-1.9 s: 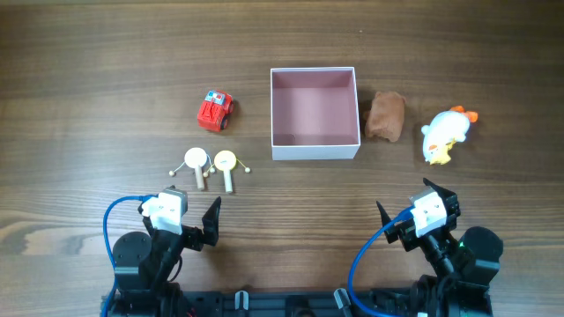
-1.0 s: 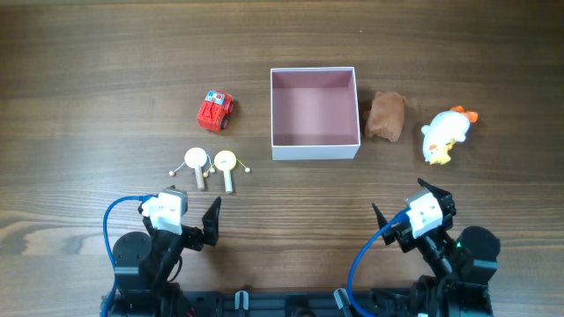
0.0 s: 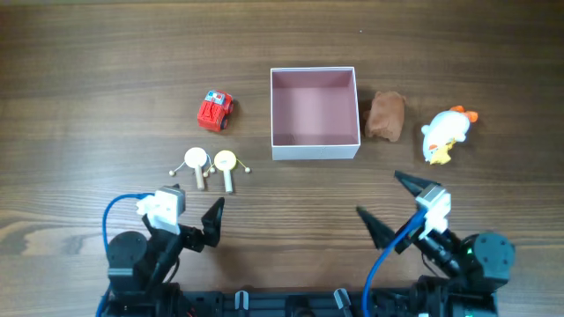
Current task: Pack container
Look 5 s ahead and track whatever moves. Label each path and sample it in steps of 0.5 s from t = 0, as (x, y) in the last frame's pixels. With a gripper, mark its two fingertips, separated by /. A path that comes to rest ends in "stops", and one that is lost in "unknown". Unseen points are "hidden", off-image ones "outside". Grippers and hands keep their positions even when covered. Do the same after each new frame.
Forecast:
brown plush animal: (385, 116) (385, 116) (385, 116) (385, 116) (360, 102) (334, 88) (304, 93) (293, 108) stops
robot's left gripper: (180, 186)/(222, 198) (155, 159)/(202, 158) (151, 153)/(194, 145) stops
robot's right gripper: (360, 204)/(395, 172) (400, 131)/(443, 132) (397, 94)/(436, 106) (375, 106)/(409, 116) (383, 116)/(389, 118) (348, 73)/(358, 74) (293, 100)/(307, 102) (277, 103)/(307, 102) (380, 46)/(428, 56) (444, 105)/(482, 128) (434, 126)/(458, 142)

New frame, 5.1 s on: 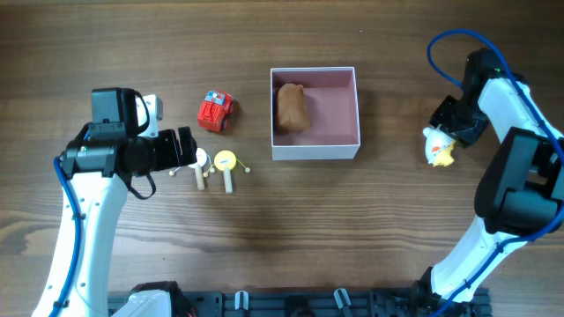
white box with pink interior: (315, 113) (315, 113) (315, 113) (321, 114) stops
white plush duck: (448, 136) (430, 104) (337, 92) (335, 101) (333, 108) stops
robot's left gripper: (151, 154)/(195, 146) (152, 154)/(195, 146) (152, 154)/(195, 146) (152, 154)/(195, 146) (153, 152)/(196, 143) (168, 152)/(207, 140) (168, 152)/(207, 140) (168, 151)/(207, 139) (157, 91)/(203, 90) (191, 104)/(229, 114) (200, 111)/(234, 123)
robot's right gripper: (437, 130)/(454, 141) (418, 92)/(428, 98) (327, 89)/(339, 89) (314, 109)/(353, 106) (349, 69)/(399, 67) (406, 110)/(414, 113) (373, 135)/(373, 135) (380, 125)/(382, 126) (425, 85)/(461, 108) stops

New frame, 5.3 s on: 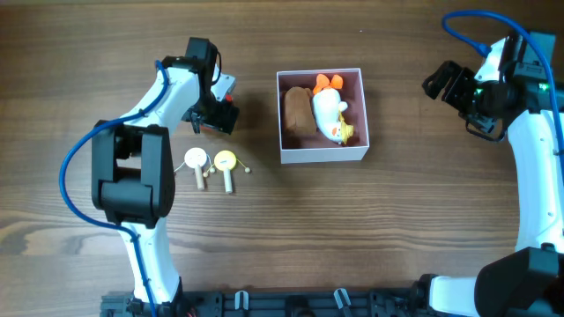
red toy truck: (215, 111) (214, 111) hidden hidden (345, 133) (340, 134) stops
yellow rattle drum: (227, 168) (227, 168) (227, 168) hidden hidden hidden (227, 168) (227, 168) (228, 168) (231, 168) (265, 113)
robot's left gripper: (204, 120)/(232, 129) (209, 121)/(227, 127) (238, 84)/(258, 96) (325, 106)/(338, 127) (329, 120)/(337, 144) (322, 114)/(333, 148) (261, 95)/(288, 124) (206, 153)/(232, 155) (224, 191)/(241, 188) (235, 179)/(239, 179) (253, 111)/(256, 112)

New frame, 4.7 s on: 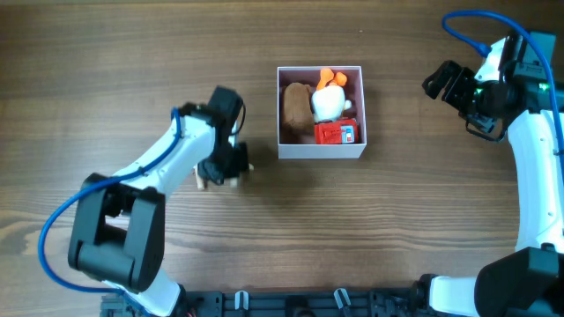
yellow rattle drum: (232, 163) (287, 79) (312, 107) (311, 117) (310, 127) stops
white rattle drum: (196, 166) (196, 166) hidden hidden (196, 166) (202, 144) (208, 117) (235, 90) (304, 90) (312, 118) (313, 117)
robot's left gripper: (234, 176)/(236, 176) (282, 96)/(284, 97) (302, 118)/(308, 121) (279, 114)/(295, 123) (197, 150)/(216, 149) (192, 182)/(207, 178) (199, 182)/(202, 182) (243, 88)/(246, 88) (307, 106)/(314, 109) (307, 105)/(320, 110) (334, 124)/(340, 127)

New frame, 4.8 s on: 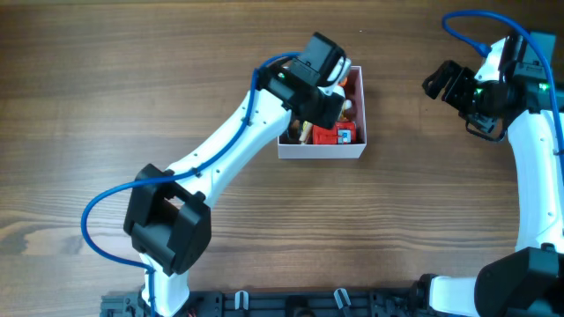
robot's left gripper: (327, 108)/(334, 111) (337, 137)/(345, 141) (320, 108)/(344, 120) (155, 103)/(209, 95) (109, 109)/(162, 90) stops
robot's right gripper: (425, 84)/(462, 108) (425, 84)/(462, 108) (425, 84)/(462, 108) (425, 84)/(462, 108) (425, 84)/(462, 108) (416, 76)/(458, 96) (444, 94)/(504, 97) (411, 166)/(463, 163) (400, 184)/(448, 181) stops

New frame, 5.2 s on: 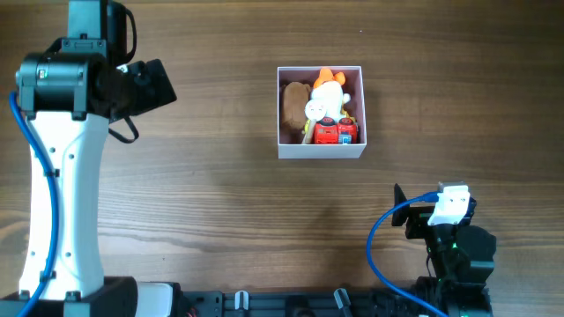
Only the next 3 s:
robot's left gripper: (108, 109)/(161, 90) (93, 116)/(146, 94) (113, 186)/(158, 169) (146, 181)/(188, 173) stops

